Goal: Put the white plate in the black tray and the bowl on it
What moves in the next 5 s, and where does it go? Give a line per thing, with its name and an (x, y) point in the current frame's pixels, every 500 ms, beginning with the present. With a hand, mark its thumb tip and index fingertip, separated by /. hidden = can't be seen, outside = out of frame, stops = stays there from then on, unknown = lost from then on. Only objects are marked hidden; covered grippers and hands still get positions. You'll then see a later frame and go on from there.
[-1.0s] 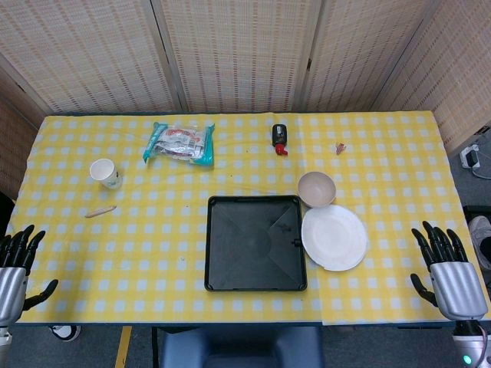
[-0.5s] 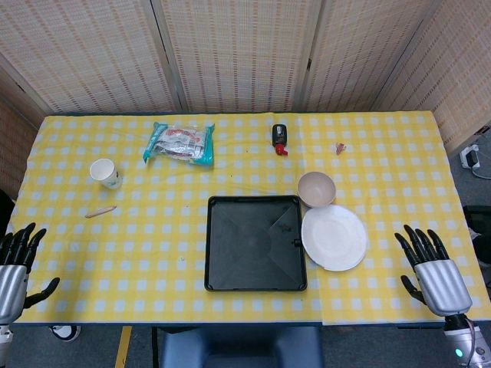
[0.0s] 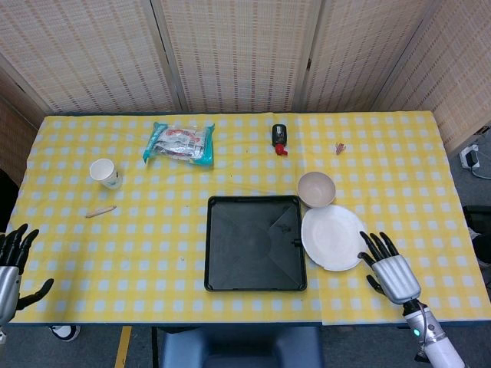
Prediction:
white plate: (335, 238) (335, 238) (333, 236) (331, 235) (317, 237) (284, 236) (254, 235) (251, 235) (257, 246) (262, 246) (262, 246)
left robot hand: (52, 280)/(38, 230) (51, 279)/(37, 229) (49, 278)/(34, 229) (49, 278)/(32, 229) (48, 279)/(29, 230) (37, 278)/(18, 230) (16, 274)/(0, 228) (18, 276)/(0, 229) (19, 276)/(0, 230) (24, 277)/(1, 231) (32, 278)/(6, 229)
right robot hand: (367, 276)/(359, 255) (353, 268)/(345, 249) (348, 267)/(342, 248) (347, 264)/(343, 249) (339, 265)/(335, 251) (308, 262)/(302, 249) (275, 256)/(268, 244) (273, 255)/(251, 225) (288, 277)/(256, 233) (297, 253)/(277, 217) (317, 229)/(309, 198)

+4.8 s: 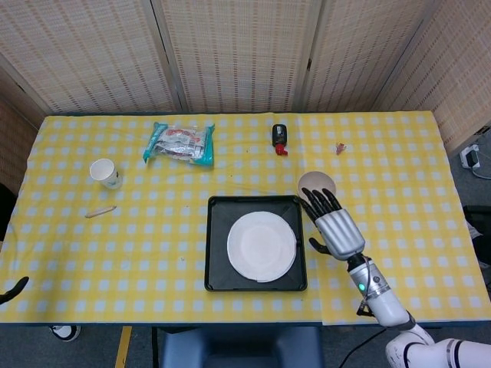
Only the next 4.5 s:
beige bowl: (316, 189) (316, 189) (316, 189) (314, 186) (307, 186) (272, 210) (268, 234) (265, 238) stops
left robot hand: (28, 278)/(2, 230) (38, 279)/(13, 227) (42, 278)/(16, 225) (40, 274)/(17, 224) (38, 272)/(17, 225) (39, 274)/(18, 225) (31, 273)/(5, 226) (25, 271)/(0, 226) stops
right robot hand: (310, 239)/(300, 201) (327, 215)/(322, 194) (327, 207)/(324, 194) (319, 206)/(317, 195) (312, 205)/(311, 197) (284, 232)/(280, 222) (281, 253)/(274, 242) (277, 257)/(269, 246) (278, 255)/(270, 245) (296, 256)/(274, 232)

